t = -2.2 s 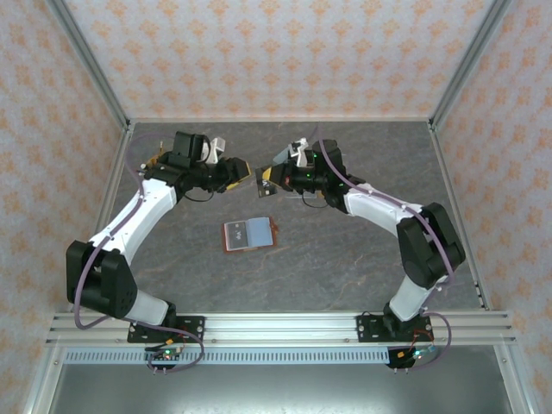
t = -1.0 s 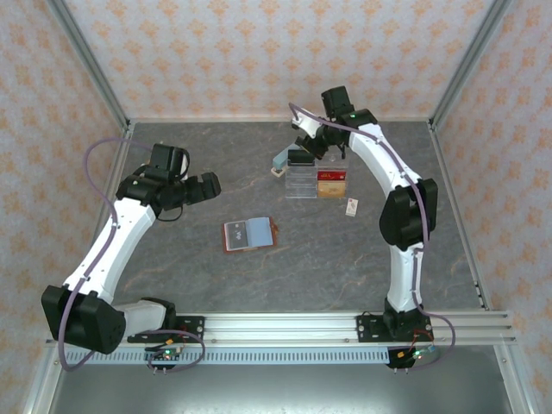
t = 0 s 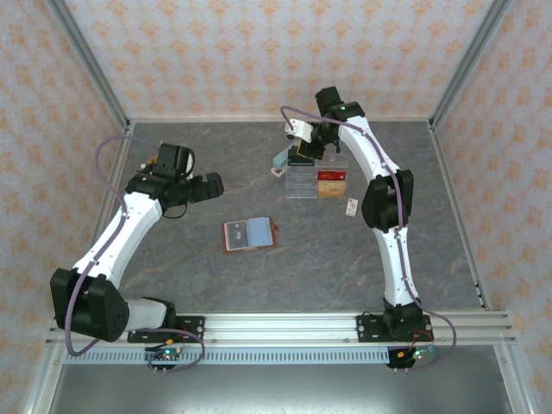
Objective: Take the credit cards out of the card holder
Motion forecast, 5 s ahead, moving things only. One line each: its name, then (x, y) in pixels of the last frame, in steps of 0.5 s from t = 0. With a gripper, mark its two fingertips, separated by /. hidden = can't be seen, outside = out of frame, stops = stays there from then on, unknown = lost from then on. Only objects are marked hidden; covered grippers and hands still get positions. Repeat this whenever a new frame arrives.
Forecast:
robot's left gripper: (186, 194)/(217, 187) (192, 195)/(222, 188) (193, 194)/(222, 187) (192, 201)/(221, 192) (195, 223)/(222, 210) (180, 225)/(205, 208) (177, 225)/(202, 206) (187, 232)/(209, 214) (206, 232)/(217, 222) (225, 231)/(230, 227) (227, 236)/(233, 232)
robot's right gripper: (299, 152)/(299, 152) (298, 155)/(299, 152) (299, 157)/(301, 150) (304, 161)/(311, 156) (298, 181)/(311, 181) (245, 213)/(262, 209) (243, 225)/(258, 221) (245, 228)/(260, 223) stops

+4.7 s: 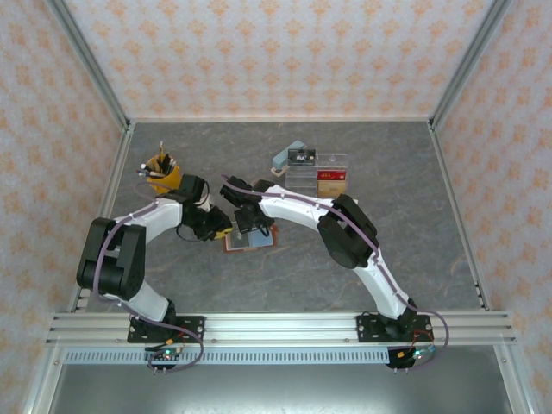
black VIP card: (239, 235) (239, 235) (240, 234) (243, 232) (249, 230) (254, 230) stops
robot's left gripper: (227, 233)/(231, 229) (227, 236)/(233, 232) (232, 233)/(236, 230) (234, 228)/(237, 226) (246, 230)/(258, 221) (242, 224)/(258, 212) (218, 228)/(233, 213) (227, 229)/(236, 220) (240, 231)/(245, 227) (242, 229)/(247, 226) (244, 230)/(248, 227)
robot's right gripper: (247, 227)/(260, 223) (248, 227)/(260, 223) (248, 227)/(260, 223) (253, 218)/(268, 215) (273, 188)/(293, 188) (276, 185)/(295, 185) (250, 206)/(261, 204) (259, 218)/(266, 217) (261, 222)/(264, 221) stops

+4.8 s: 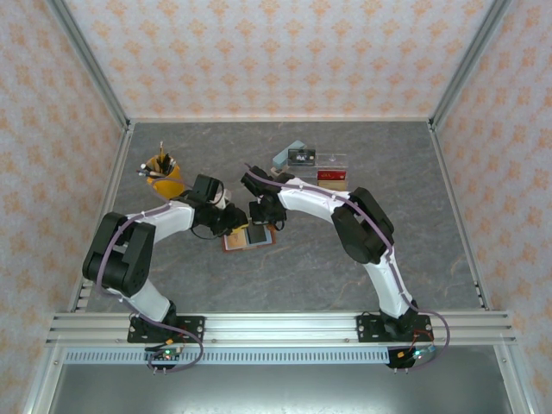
black VIP card: (255, 230) (255, 230) (255, 230) (256, 230) (251, 231) (237, 219) (233, 204) (244, 191) (247, 189) (263, 181) (279, 173)
robot's left gripper: (244, 227)/(248, 224) (246, 230)/(249, 228) (247, 231)/(250, 229) (248, 229)/(248, 229) (243, 230)/(244, 229) (226, 222)/(226, 222) (225, 202)/(225, 202) (235, 189)/(235, 188) (236, 185)/(236, 185) (233, 190)/(234, 189) (194, 201)/(219, 189)
robot's right gripper: (262, 222)/(264, 222) (262, 222)/(264, 222) (262, 222)/(264, 222) (262, 222)/(264, 221) (262, 222)/(264, 222) (261, 220)/(264, 220) (248, 185)/(264, 187) (240, 180)/(251, 188) (240, 180)/(246, 187) (245, 185)/(245, 185) (279, 170)/(279, 170)

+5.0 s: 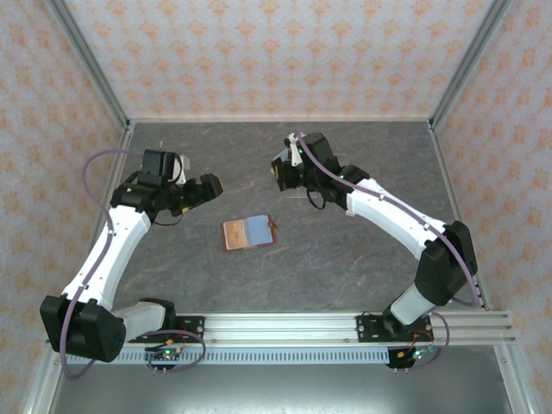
black VIP card: (279, 173) (287, 163) (295, 153) (301, 148) (305, 152) (303, 153) (302, 155) (302, 155) (303, 155) hidden (303, 155)
robot's left gripper: (194, 201)/(219, 189) (185, 205)/(214, 194) (203, 207)/(228, 193) (210, 210)/(233, 195) (215, 216)/(239, 201) (217, 215)/(240, 200) (220, 216)/(243, 202) (221, 217)/(244, 203) (214, 215)/(239, 201) (200, 227)/(225, 213) (200, 230)/(218, 220)
robot's right gripper: (280, 170)/(280, 170) (310, 142)/(310, 142) (302, 145)/(302, 145) (300, 145)/(300, 145) (305, 154)/(305, 154) (302, 150)/(302, 150) (301, 155)/(302, 153) (301, 157)/(302, 151) (306, 138)/(313, 130) (268, 189)/(278, 183) (240, 225)/(248, 224)

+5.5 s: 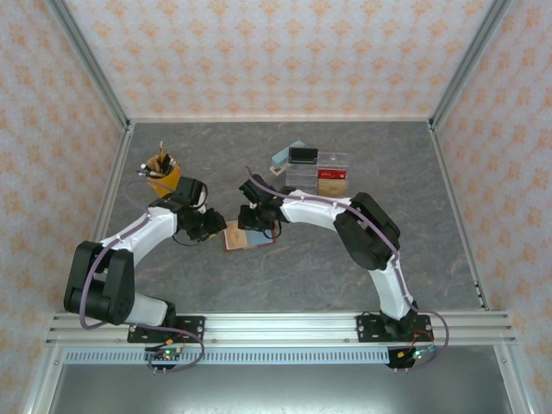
robot's left gripper: (217, 232)/(224, 228) (224, 232)/(227, 230) (224, 235)/(226, 234) (224, 235)/(225, 234) (224, 235)/(226, 234) (224, 235)/(225, 234) (224, 235)/(225, 234) (224, 235)/(225, 234) (222, 234)/(224, 233) (232, 235)/(233, 234) (232, 235)/(233, 235)

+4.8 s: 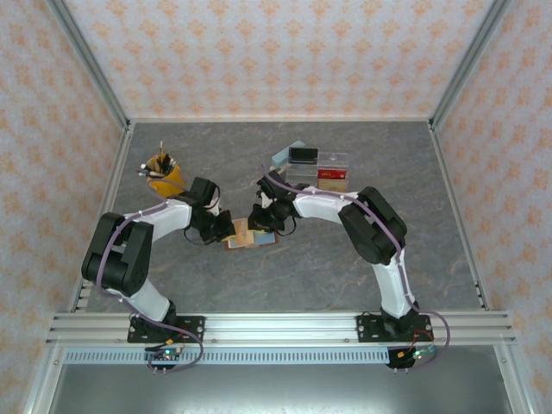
gold card: (244, 232) (243, 231) (253, 227) (282, 194) (315, 161) (328, 175) (331, 181) (332, 185) stops
robot's left gripper: (233, 236)/(233, 236) (232, 236)/(233, 235) (226, 234)/(233, 231) (200, 209)/(222, 198) (181, 202)/(208, 188) (177, 206)/(205, 191) (168, 206)/(197, 192) (159, 208)/(189, 194) (162, 209)/(192, 196) (166, 211)/(196, 198) (168, 211)/(198, 198)
robot's right gripper: (250, 230)/(254, 230) (247, 229)/(251, 230) (257, 223)/(257, 223) (270, 202)/(270, 202) (319, 159)/(319, 159) (332, 170)/(332, 170) (331, 178)/(331, 178) (334, 181)/(334, 181) (334, 182)/(334, 182) (332, 179)/(332, 179) (330, 181)/(331, 179)

